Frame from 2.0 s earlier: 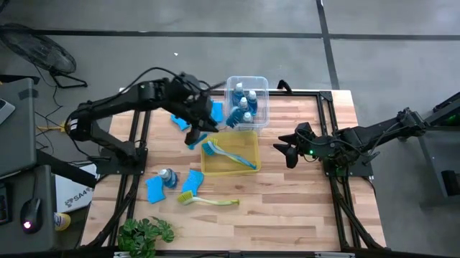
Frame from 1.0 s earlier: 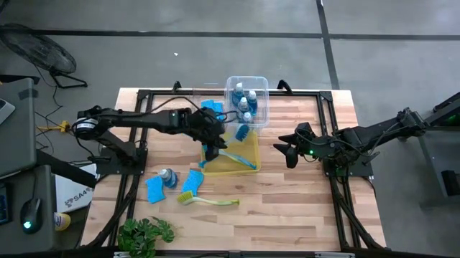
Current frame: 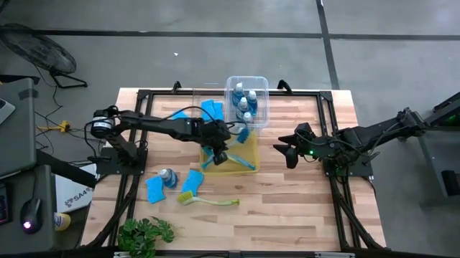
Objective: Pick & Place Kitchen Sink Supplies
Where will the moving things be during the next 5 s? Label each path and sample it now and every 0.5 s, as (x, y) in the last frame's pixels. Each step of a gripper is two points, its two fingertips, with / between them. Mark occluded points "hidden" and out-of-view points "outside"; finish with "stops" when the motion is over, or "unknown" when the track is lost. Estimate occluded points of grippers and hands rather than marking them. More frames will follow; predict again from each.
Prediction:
robot's left gripper: (227, 146)/(228, 148) (227, 149)/(227, 150) (226, 149)/(227, 152) (226, 150)/(227, 154) (223, 148)/(224, 152) (216, 140)/(217, 145) (191, 137)/(193, 141) (173, 139)/(177, 143) (169, 150)/(173, 153) (168, 154)/(181, 160) (166, 173)/(179, 179)
robot's right gripper: (273, 146)/(278, 139) (273, 146)/(278, 139) (273, 146)/(278, 139) (273, 147)/(277, 140) (273, 147)/(278, 140) (274, 148)/(278, 141) (274, 149)/(278, 142) (274, 152)/(278, 145) (274, 154)/(278, 146) (275, 156)/(278, 148) (277, 159)/(280, 151)

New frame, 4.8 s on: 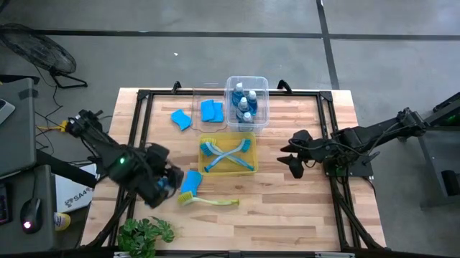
robot's left gripper: (168, 162)/(181, 168) (159, 189)/(170, 196) (152, 201)/(163, 207) (161, 198)/(171, 204) (167, 197)/(177, 205) (161, 191)/(177, 200) (160, 184)/(176, 191) (163, 177)/(179, 182) (166, 179)/(176, 181) (168, 179)/(173, 181) (173, 177)/(177, 179)
robot's right gripper: (277, 159)/(280, 151) (277, 158)/(280, 150) (276, 155)/(280, 148) (276, 155)/(280, 148) (277, 155)/(281, 149) (277, 157)/(281, 150) (277, 157)/(281, 151) (275, 160)/(280, 154) (272, 165)/(277, 158) stops

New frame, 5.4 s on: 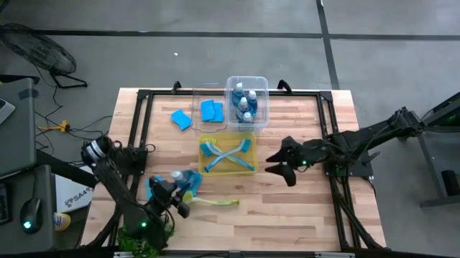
blue dish soap bottle: (183, 180) (220, 175) (252, 169) (255, 167) (255, 166) (255, 167) (254, 167) (254, 167) (253, 166) (255, 160) (265, 137)
robot's left gripper: (185, 180)/(189, 183) (222, 175)/(226, 180) (250, 170)/(252, 175) (252, 167)/(254, 172) (252, 166)/(254, 171) (251, 166)/(253, 171) (251, 166)/(253, 171) (251, 164)/(253, 169) (250, 163)/(254, 171) (250, 161)/(254, 171) (244, 160)/(248, 170)
robot's right gripper: (265, 170)/(266, 162) (263, 170)/(260, 160) (267, 171)/(264, 159) (276, 160)/(271, 145) (266, 158)/(261, 142) (260, 174)/(253, 160) (256, 173)/(250, 160) (254, 170)/(250, 161) (254, 169)/(250, 160) (255, 163)/(252, 154) (264, 136)/(263, 126)

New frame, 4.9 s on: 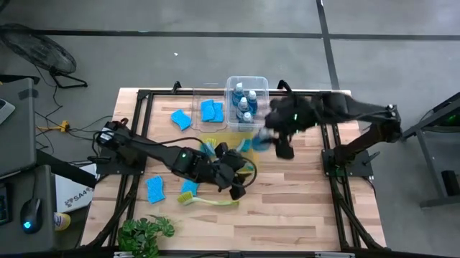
blue dish soap bottle: (262, 141) (279, 121) (283, 115) (276, 109) (265, 100) (258, 98) (258, 102) (258, 107) (257, 109) stops
robot's left gripper: (247, 161)/(251, 171) (233, 148)/(238, 158) (232, 141)/(237, 150) (219, 133)/(224, 141) (195, 118)/(199, 126) (189, 121)/(191, 129) stops
robot's right gripper: (261, 144)/(260, 134) (281, 120)/(282, 111) (281, 115)/(282, 106) (275, 109)/(277, 101) (262, 93)/(266, 88) (256, 90)/(261, 86) (257, 92)/(263, 88) (257, 99)/(263, 96) (256, 103)/(262, 101) (255, 104)/(261, 101) (252, 106)/(258, 103)

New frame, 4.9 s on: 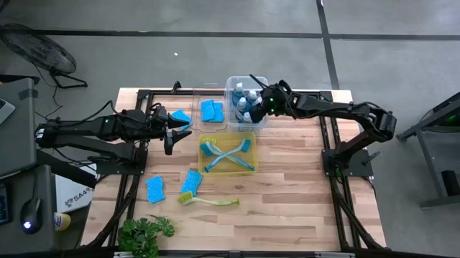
robot's right gripper: (253, 106)/(258, 103) (250, 107)/(255, 103) (250, 108)/(255, 103) (250, 108)/(254, 103) (248, 112)/(252, 107) (249, 112)/(253, 107) (248, 114)/(254, 107) (252, 109)/(258, 102) (262, 101)/(268, 95) (269, 111)/(274, 102) (276, 131)/(278, 122)

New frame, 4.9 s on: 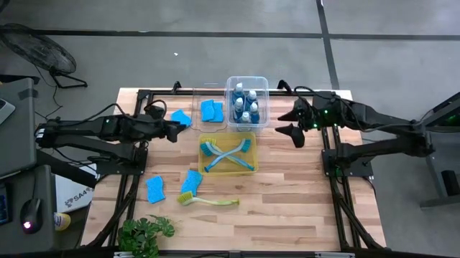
robot's left gripper: (180, 122)/(186, 125) (184, 119)/(190, 121) (179, 107)/(186, 108) (175, 110)/(182, 110) (169, 112)/(177, 112) (169, 114)/(177, 115) (170, 115)/(176, 115) (171, 116)/(174, 116) (172, 117)/(172, 117) (171, 113)/(171, 113) (170, 111)/(170, 111)
robot's right gripper: (274, 128)/(277, 119) (277, 139)/(279, 130) (278, 139)/(283, 130) stops

